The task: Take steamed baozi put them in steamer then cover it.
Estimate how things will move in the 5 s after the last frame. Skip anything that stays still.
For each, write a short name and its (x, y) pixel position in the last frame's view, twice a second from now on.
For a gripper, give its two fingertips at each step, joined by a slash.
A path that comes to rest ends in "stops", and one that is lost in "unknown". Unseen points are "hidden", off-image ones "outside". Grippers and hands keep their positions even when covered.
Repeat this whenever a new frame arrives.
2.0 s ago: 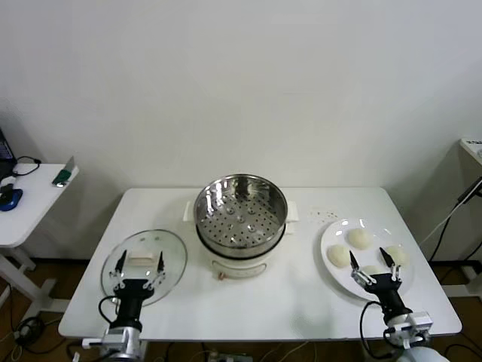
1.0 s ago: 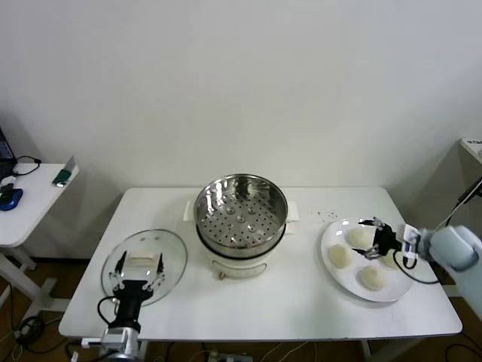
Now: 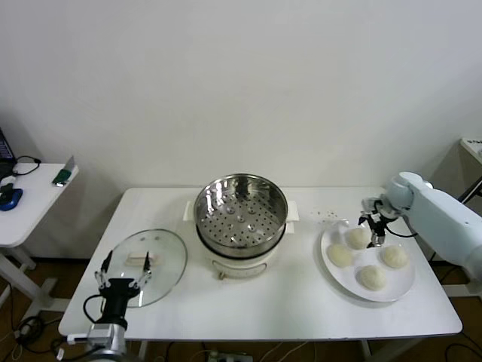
white baozi: (359, 238) (358, 233) (357, 228) (333, 218) (292, 207) (252, 195) (240, 199) stops
robot's left gripper: (111, 251)/(146, 251) (109, 253)/(144, 254) (103, 254)/(139, 254) (102, 259)/(138, 259) (104, 264)/(140, 264) (105, 268)/(140, 268) (110, 270)/(145, 271) (108, 271)/(143, 272) (109, 273)/(145, 274) (117, 267)/(152, 269) (116, 267)/(151, 268)
robot's right gripper: (361, 227)/(369, 250) (359, 228)/(367, 249) (358, 224)/(366, 243) (328, 175)/(341, 193) (270, 162)/(292, 173) (236, 190)/(260, 194) (230, 199)/(253, 201) (230, 198)/(255, 199) (238, 184)/(264, 190) (298, 182)/(313, 206) (344, 222)/(351, 247)

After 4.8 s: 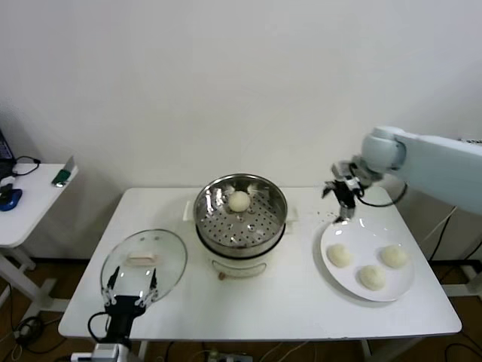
white baozi: (340, 256) (340, 256) (340, 256) (340, 254) (337, 231) (307, 190) (261, 186) (228, 209) (221, 218) stops
robot's right gripper: (333, 207)/(342, 233) (350, 238)/(355, 263) (344, 245)/(349, 269) (342, 247)/(346, 268) (342, 221)/(344, 241) (307, 171)/(309, 191) (255, 180)/(256, 201) (228, 204)/(231, 225) (225, 206)/(228, 230) (238, 194)/(242, 219) (304, 203)/(312, 229)

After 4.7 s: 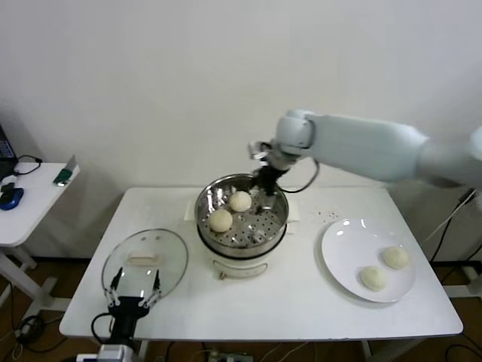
white baozi: (372, 278) (372, 278) (372, 278) (372, 278) (372, 278) (367, 267) (336, 220) (288, 196) (253, 217) (245, 233) (245, 234)
robot's left gripper: (121, 267)/(156, 269) (114, 271)/(149, 272) (106, 278)/(142, 279) (110, 282)/(146, 282) (107, 284)/(143, 285) (107, 285)/(143, 285) (107, 287)/(143, 287) (107, 287)/(144, 287) (105, 287)/(142, 287) (109, 287)/(145, 286) (109, 286)/(145, 286)
robot's right gripper: (261, 191)/(266, 217) (330, 217)/(338, 244) (367, 256)/(376, 284) (370, 265)/(379, 292) (372, 268)/(381, 294) (366, 262)/(376, 283) (331, 209)/(349, 226) (271, 190)/(296, 198) (240, 220)/(266, 221) (233, 236)/(260, 235) (232, 226)/(261, 225)

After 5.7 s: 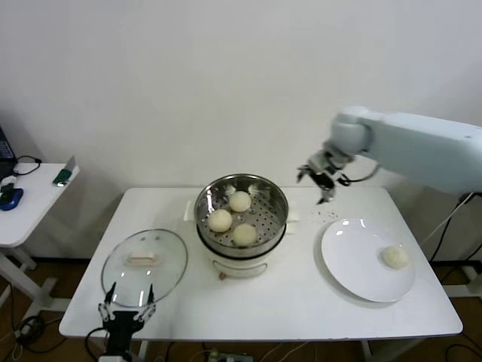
white baozi: (395, 256) (395, 256) (394, 256) (394, 256) (394, 256) (379, 231) (331, 191) (295, 185) (277, 202) (262, 215) (262, 214)
robot's left gripper: (114, 282)/(149, 283) (118, 281)/(153, 283) (119, 283)/(154, 285) (120, 284)/(155, 286) (120, 284)/(155, 285) (120, 281)/(154, 283) (128, 279)/(163, 282) (131, 275)/(166, 278) stops
robot's right gripper: (305, 184)/(323, 207) (366, 221)/(375, 247) (392, 239)/(399, 265) (396, 245)/(403, 269) (394, 248)/(401, 270) (385, 231)/(390, 252) (333, 175)/(336, 194) (280, 174)/(283, 194) (265, 196)/(269, 216) (264, 207)/(267, 226) (266, 201)/(269, 223)

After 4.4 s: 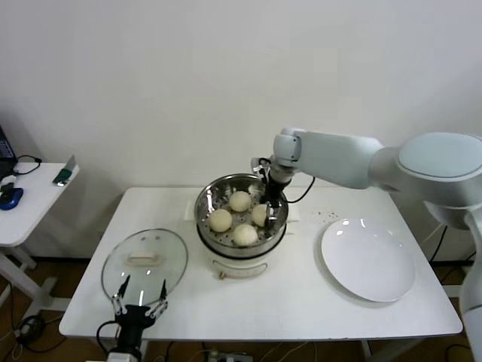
robot's left gripper: (129, 275)/(163, 279) (129, 274)/(163, 278) (128, 275)/(163, 279) (122, 272)/(157, 275) (115, 270)/(151, 273) (113, 259)/(149, 264) (120, 246)/(142, 263) (136, 249)/(144, 267) (138, 240)/(143, 258) (140, 231)/(145, 248) (142, 235)/(144, 243)
robot's right gripper: (264, 207)/(268, 226) (266, 202)/(269, 223) (268, 195)/(272, 218) (276, 174)/(278, 200) (287, 168)/(278, 194) (314, 177)/(293, 196) (352, 218)/(326, 227) (371, 248)/(343, 255) (381, 257)/(352, 264) (385, 262)/(356, 269) (385, 264)/(356, 271)

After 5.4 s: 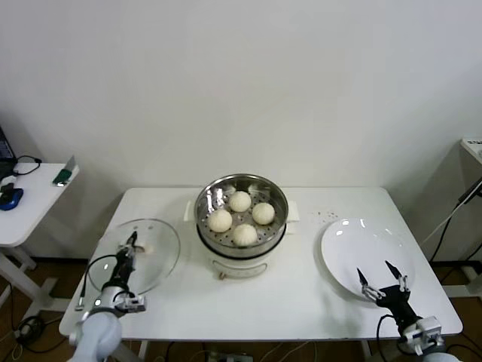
glass lid with white handle: (134, 258) (114, 241) (145, 210) (201, 209) (229, 209) (245, 209) (243, 210) stops
robot's left gripper: (137, 233)/(138, 235) (116, 215)/(117, 217) (134, 181)/(135, 183) (198, 178)/(198, 180) (235, 177)/(236, 180) (246, 180)/(246, 182) (242, 179)/(242, 181) (241, 182)/(241, 184) (241, 181)/(241, 185) (238, 174)/(240, 191) (226, 172)/(233, 195)
robot's right gripper: (386, 263)/(357, 269) (383, 259)/(355, 266) (375, 250)/(347, 258) (371, 242)/(343, 250) stops

